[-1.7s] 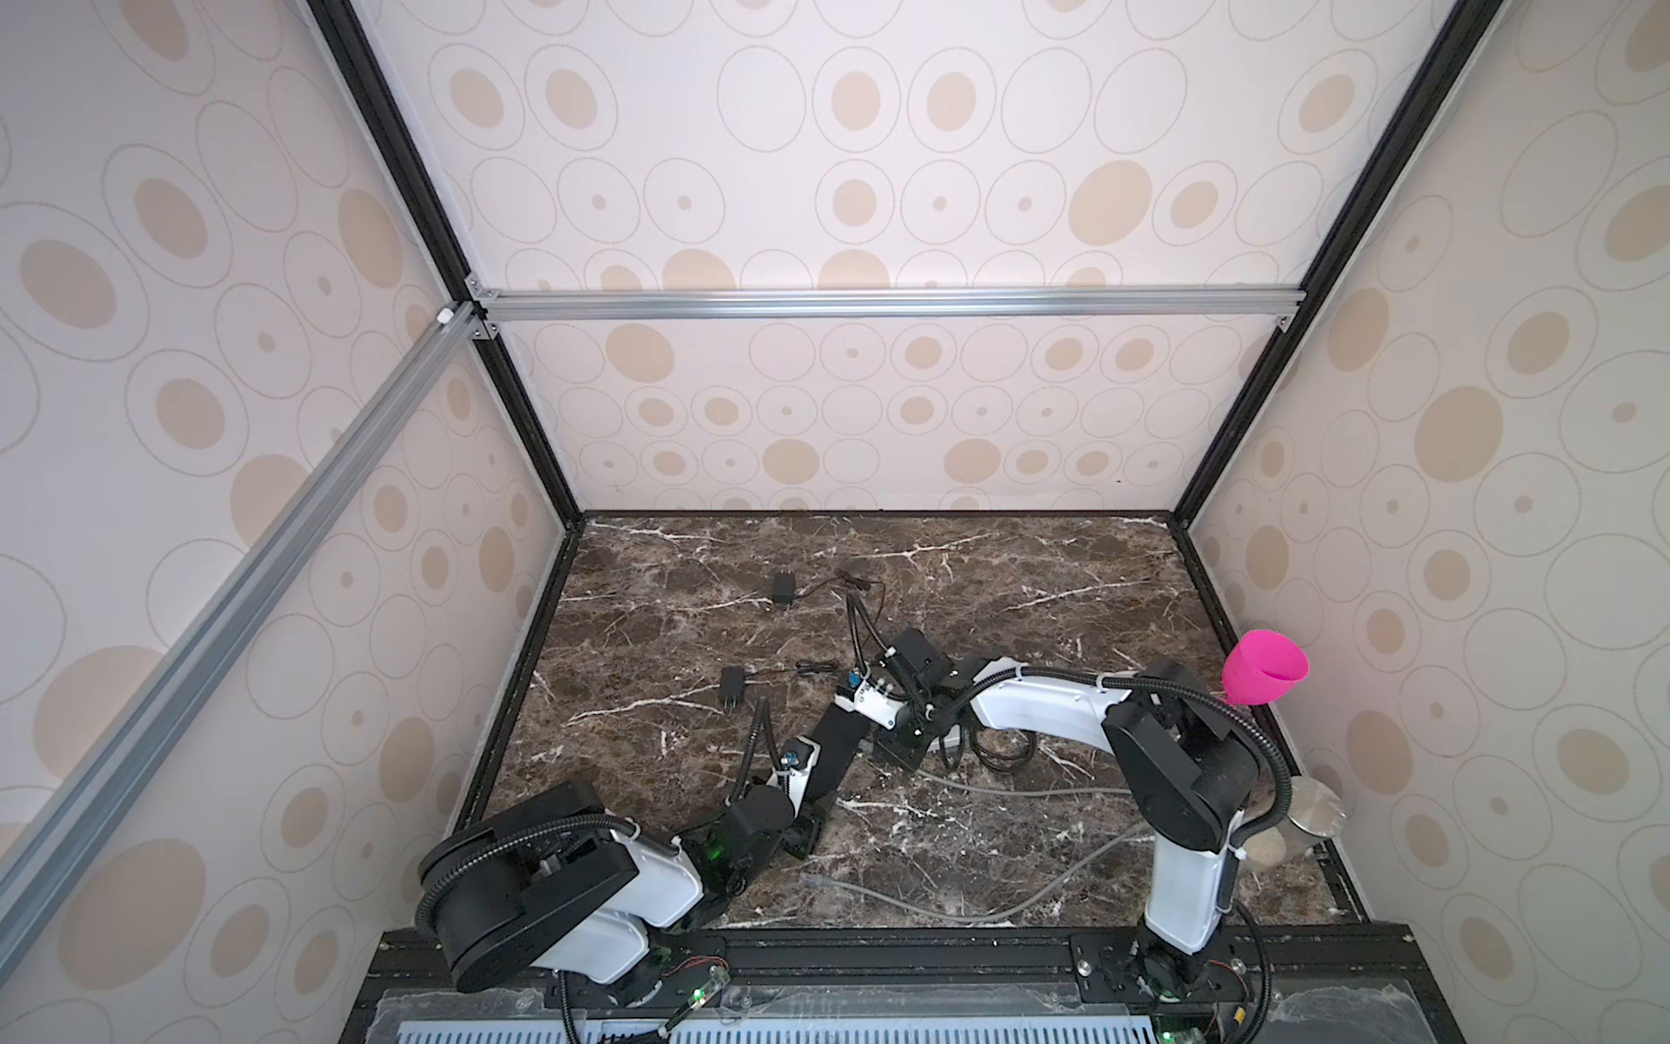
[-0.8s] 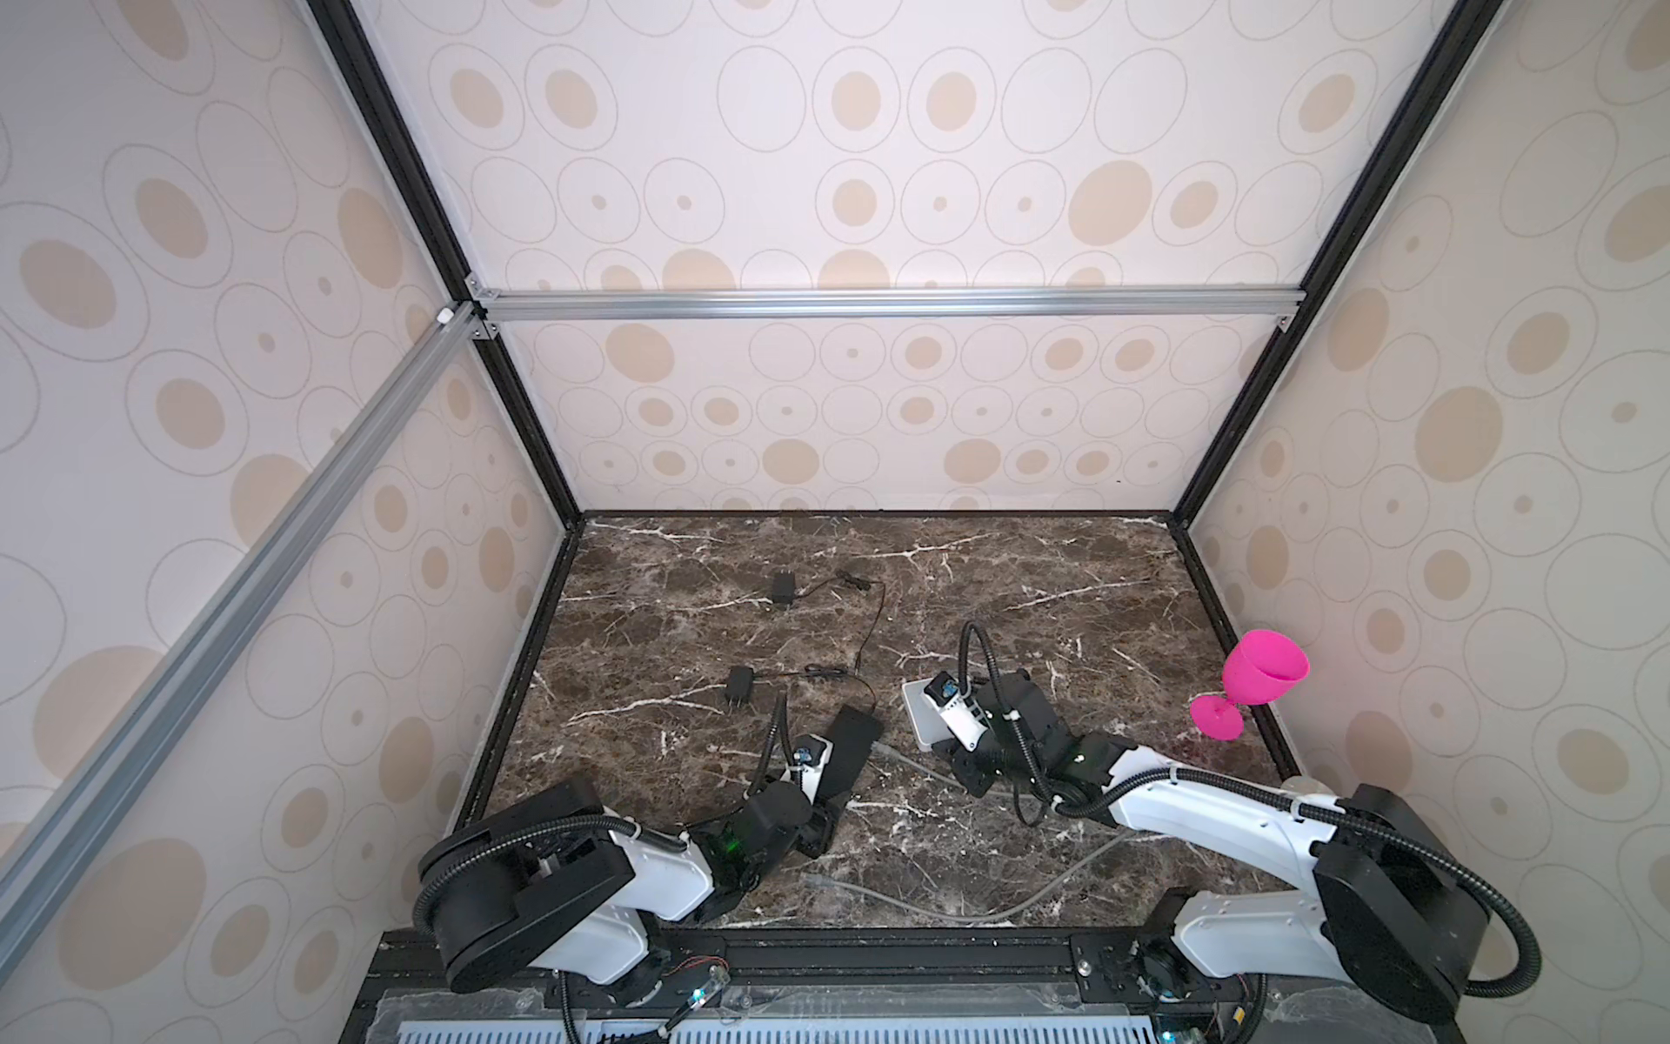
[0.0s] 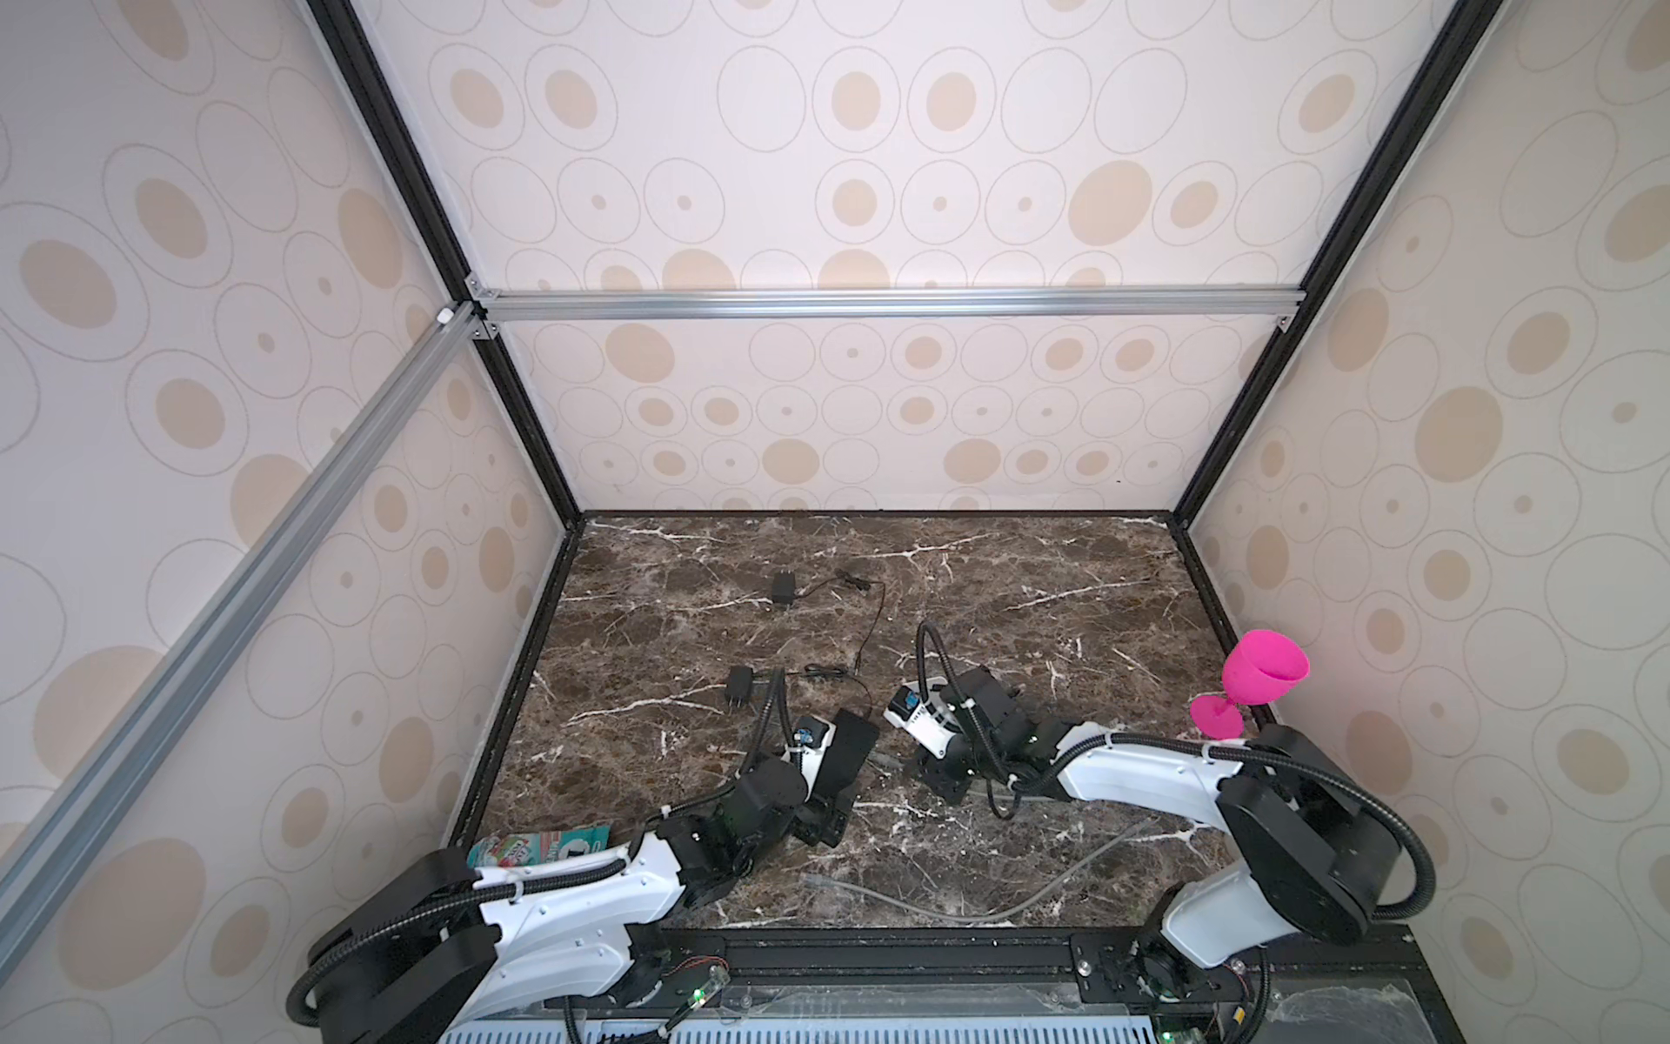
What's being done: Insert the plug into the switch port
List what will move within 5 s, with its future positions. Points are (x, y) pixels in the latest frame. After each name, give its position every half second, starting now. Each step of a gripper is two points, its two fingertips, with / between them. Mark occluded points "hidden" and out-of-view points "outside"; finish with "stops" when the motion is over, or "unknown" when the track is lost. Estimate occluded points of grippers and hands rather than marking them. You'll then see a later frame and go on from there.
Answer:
right gripper: (903, 767)/(911, 757) (879, 756)/(887, 746) (880, 758)/(888, 748) (882, 757)/(890, 747) (880, 764)/(888, 753) (879, 765)/(887, 754) (879, 761)/(887, 750) (879, 757)/(887, 746) (877, 753)/(885, 742) (880, 748)/(888, 738) (878, 737)/(886, 726)

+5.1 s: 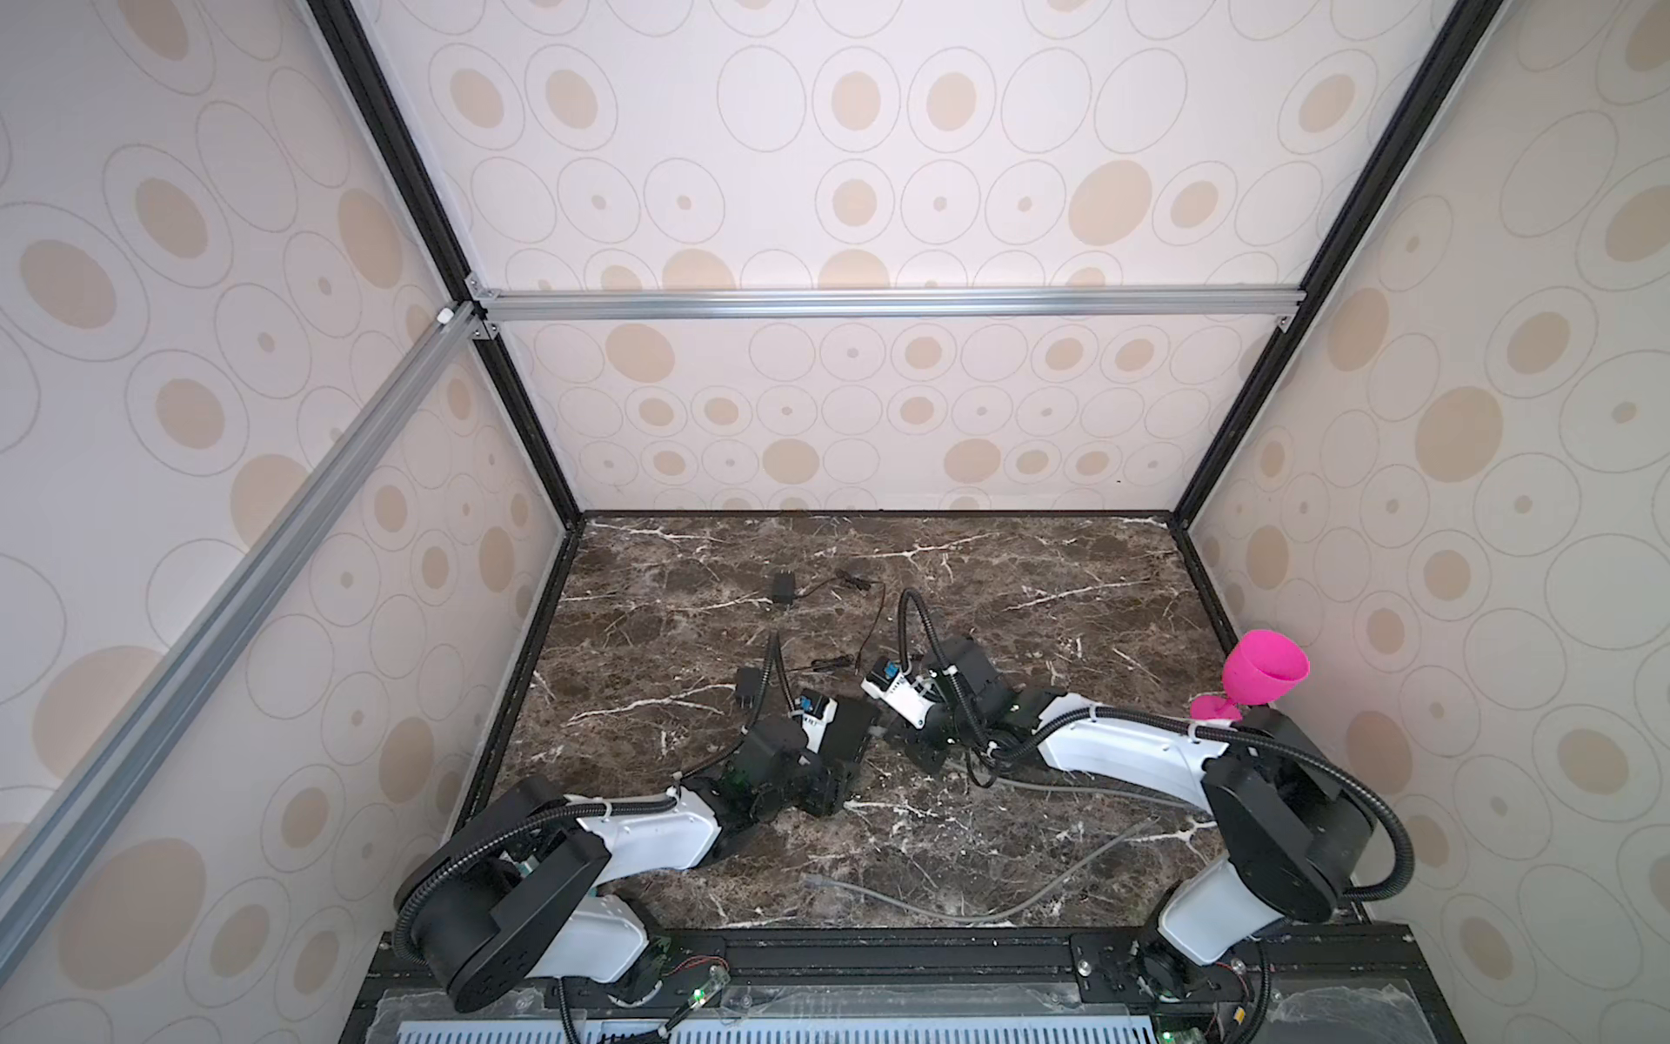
black network switch: (840, 744) (838, 749) (841, 751) (849, 752) (855, 752) (876, 758) (867, 764) (842, 755) (835, 756) stops
black power adapter: (749, 684) (749, 684) (749, 684) (749, 684) (754, 684) (778, 688) stops
left gripper: (819, 739)/(861, 752) (817, 744)/(859, 760) (820, 744)/(860, 761) (828, 741)/(867, 760) (834, 742)/(873, 763) (856, 746)/(891, 772) (854, 745)/(889, 772) (833, 739)/(869, 761) (817, 760)/(843, 784) (800, 780)/(817, 808) (803, 794)/(822, 814)
right gripper: (877, 733)/(885, 723) (869, 749)/(877, 739) (873, 755)/(880, 744) (885, 750)/(893, 739) (889, 753)/(900, 740) (915, 750)/(924, 731) (942, 729)/(939, 696) (925, 760)/(926, 733) (890, 813)/(892, 792) (854, 866)/(859, 851) (864, 859)/(870, 847)

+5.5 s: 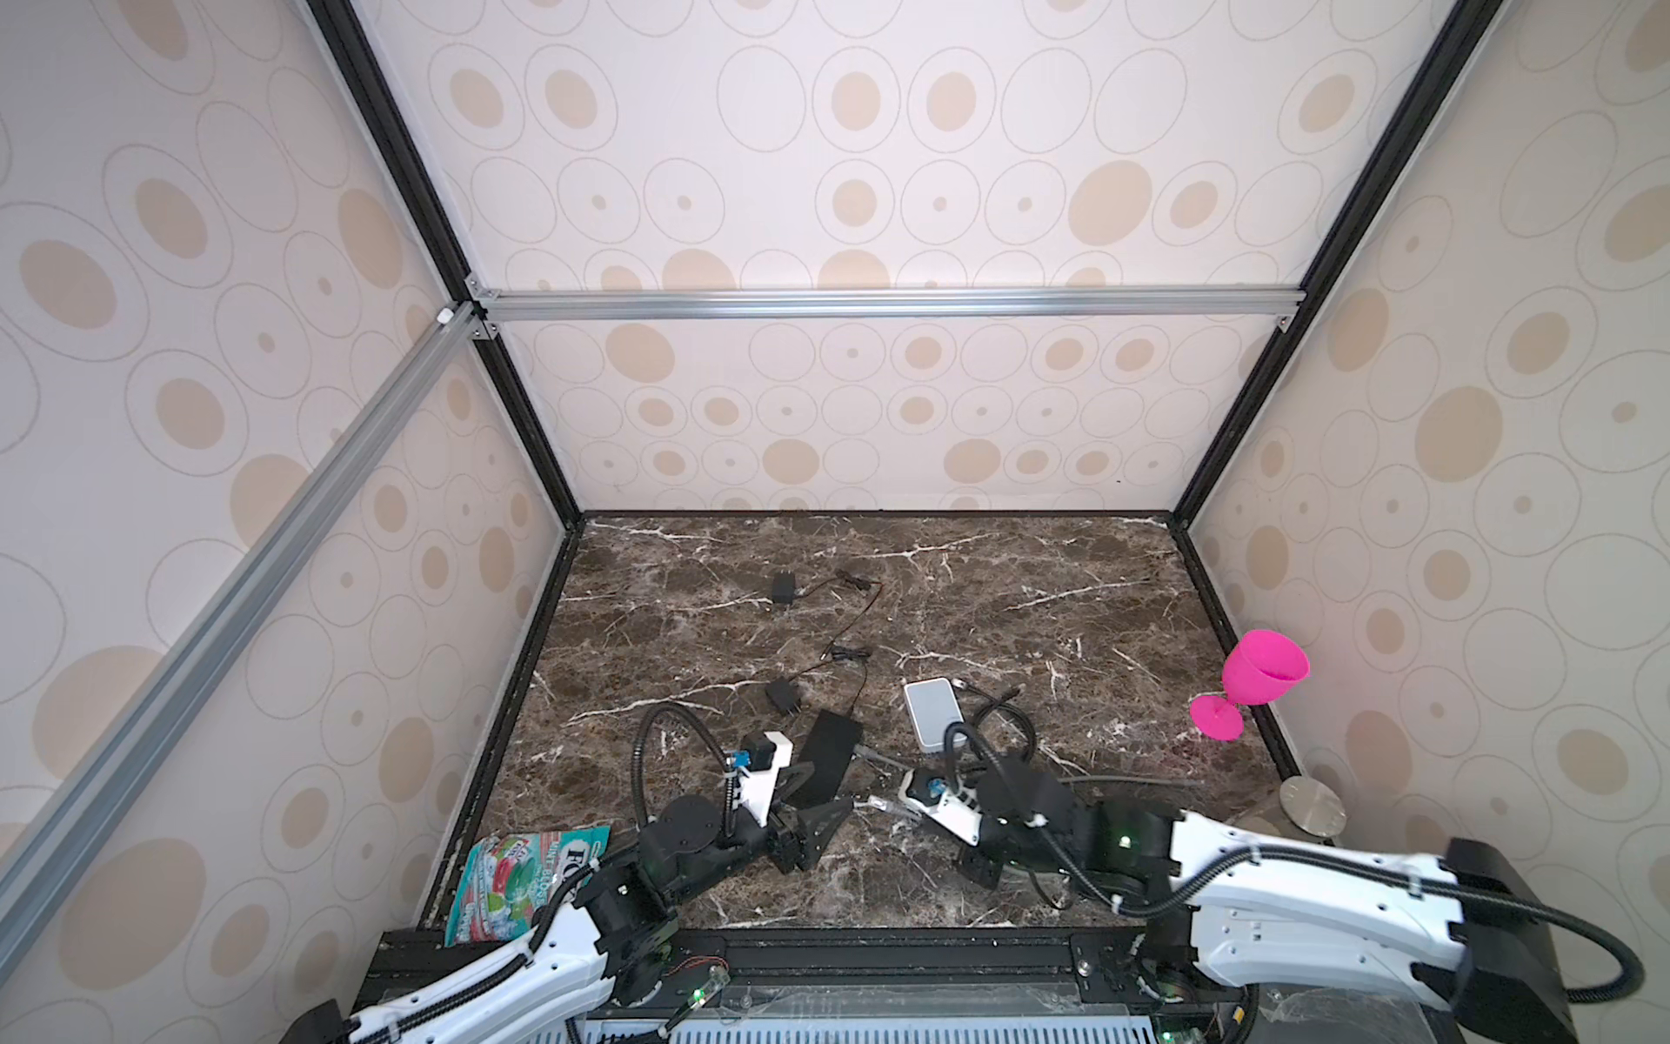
left gripper: (819, 804)/(848, 809) (830, 822)/(847, 831) (840, 840)/(845, 853) (845, 839)/(849, 852) stops
right gripper: (903, 812)/(911, 801) (911, 826)/(917, 816) (918, 840)/(924, 830) (912, 843)/(916, 832) stops

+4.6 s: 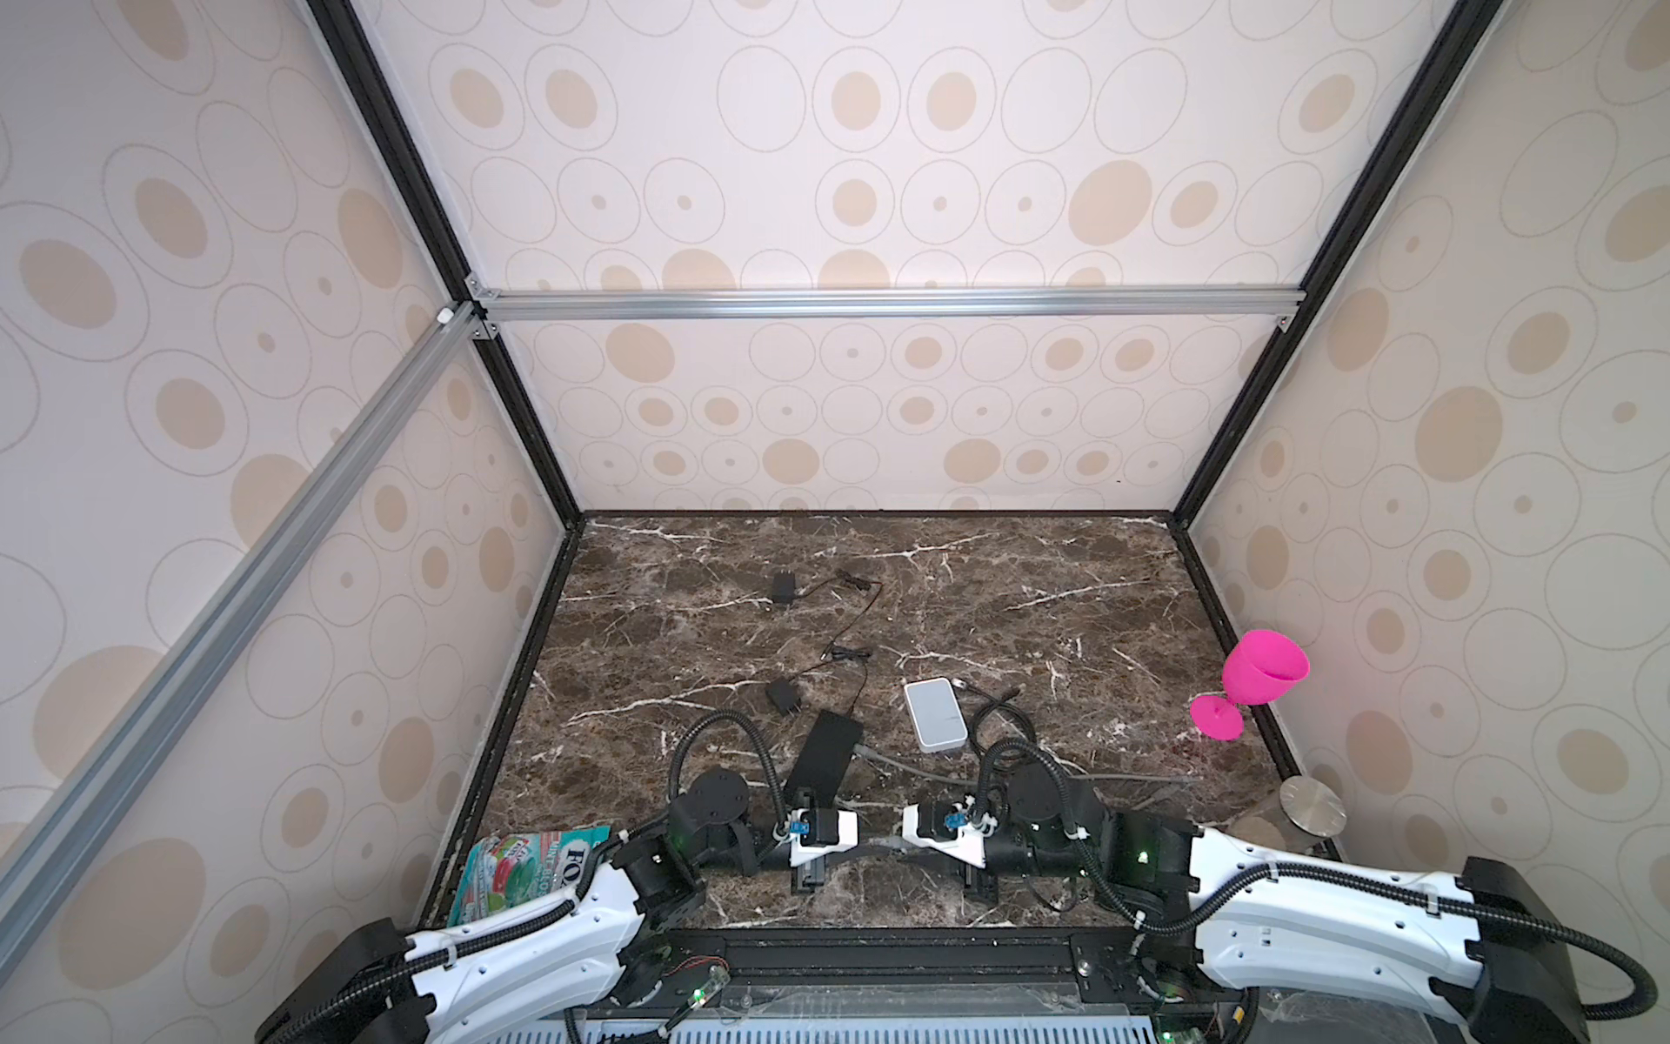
left gripper: (851, 838)/(853, 851) (856, 830)/(859, 848) (821, 763)/(828, 805) (802, 772)/(823, 802) (791, 790)/(828, 808) (793, 786)/(830, 801) (794, 784)/(831, 799) (799, 775)/(836, 791) stops
right gripper: (903, 848)/(905, 838) (903, 848)/(905, 838) (903, 811)/(910, 801) (888, 793)/(896, 782) stops

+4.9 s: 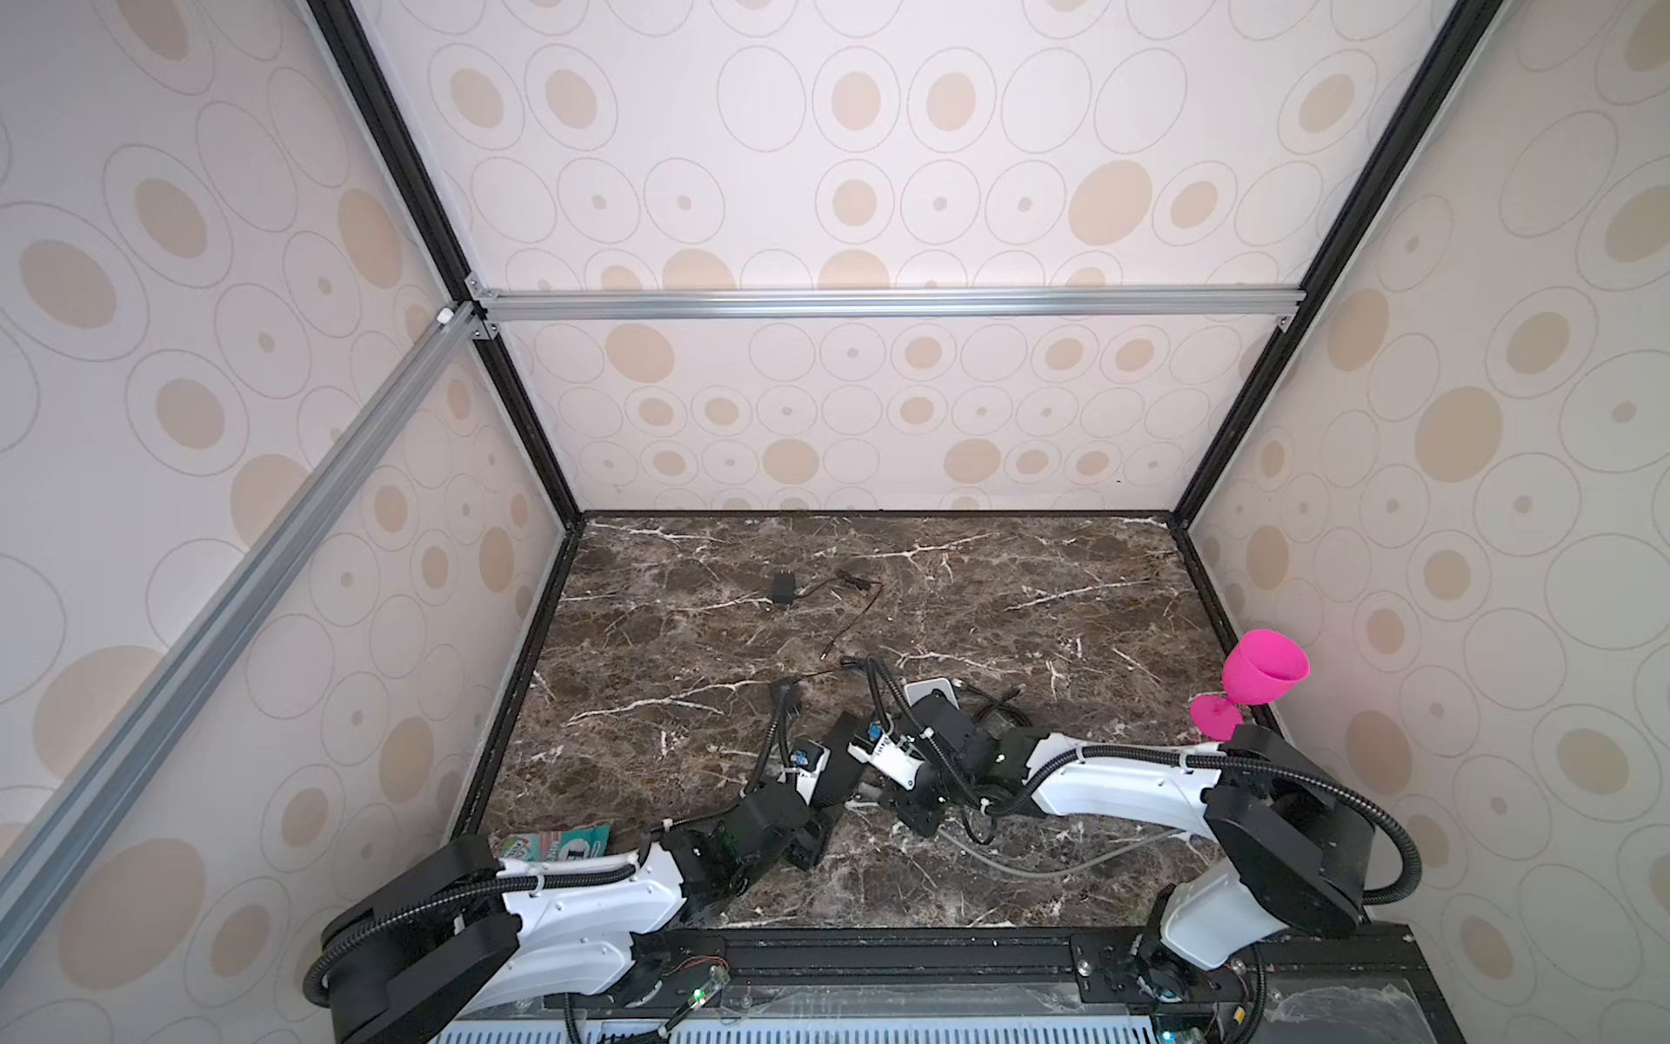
black network switch: (835, 762) (836, 767) (838, 773) (838, 781) (836, 789) (832, 797) stops

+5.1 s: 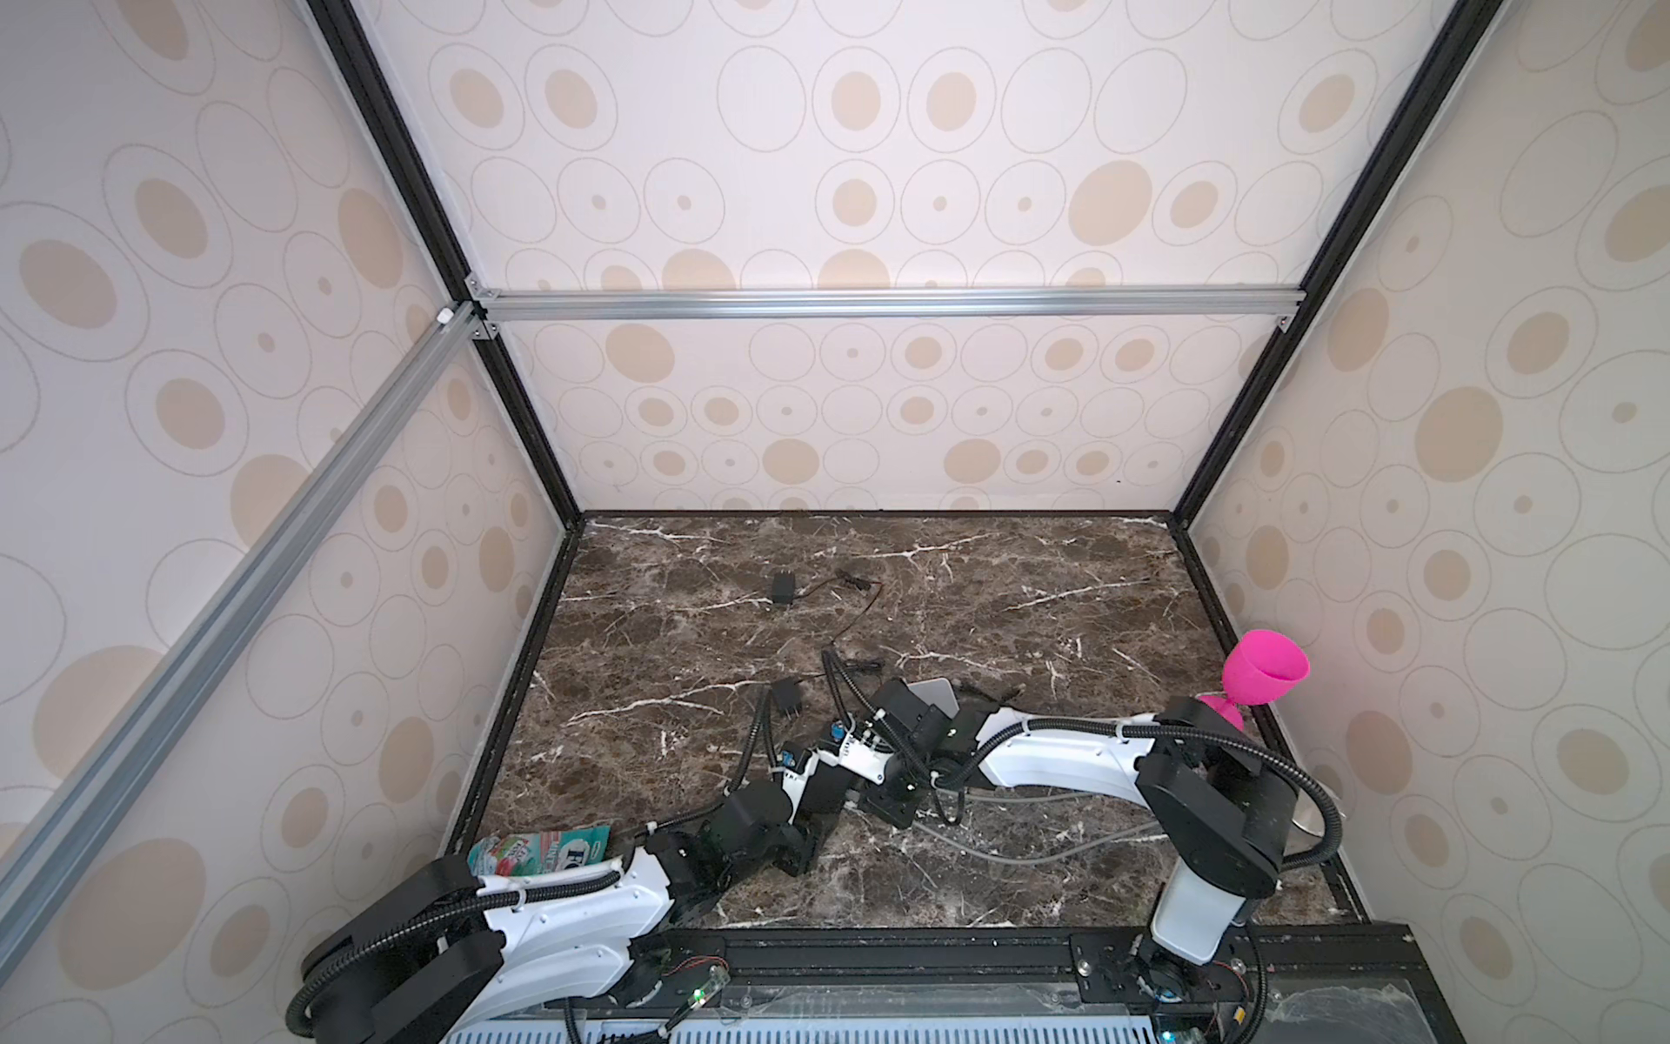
black network switch: (822, 796) (829, 795) (831, 793) (829, 780) (823, 753) (806, 759) (807, 768) (807, 770) (799, 773) (790, 775) (771, 767)
gray ethernet cable: (1020, 846) (1020, 849) (1020, 851) (1018, 847) (1009, 840) (997, 840) (996, 840) (993, 840) (986, 839) (980, 838) (968, 836)
gray ethernet cable: (1020, 796) (1024, 801) (1026, 803) (1025, 797) (1019, 788) (1004, 786) (1002, 786) (1001, 786) (994, 786) (988, 786) (976, 784)
left gripper: (801, 791)/(840, 806) (808, 790)/(847, 806) (810, 787)/(850, 805) (806, 777)/(845, 794) (798, 760)/(837, 775) (785, 763)/(825, 775) (781, 776)/(818, 791) (761, 778)/(780, 815) stops
right gripper: (853, 799)/(861, 788) (859, 796)/(867, 786) (859, 797)/(868, 786) (877, 783)/(887, 767) (919, 754)/(930, 733) (913, 762)/(923, 741) (874, 762)/(881, 740) (847, 771)/(845, 747) (831, 775)/(831, 749) (815, 780)/(817, 751) (797, 772)/(800, 745)

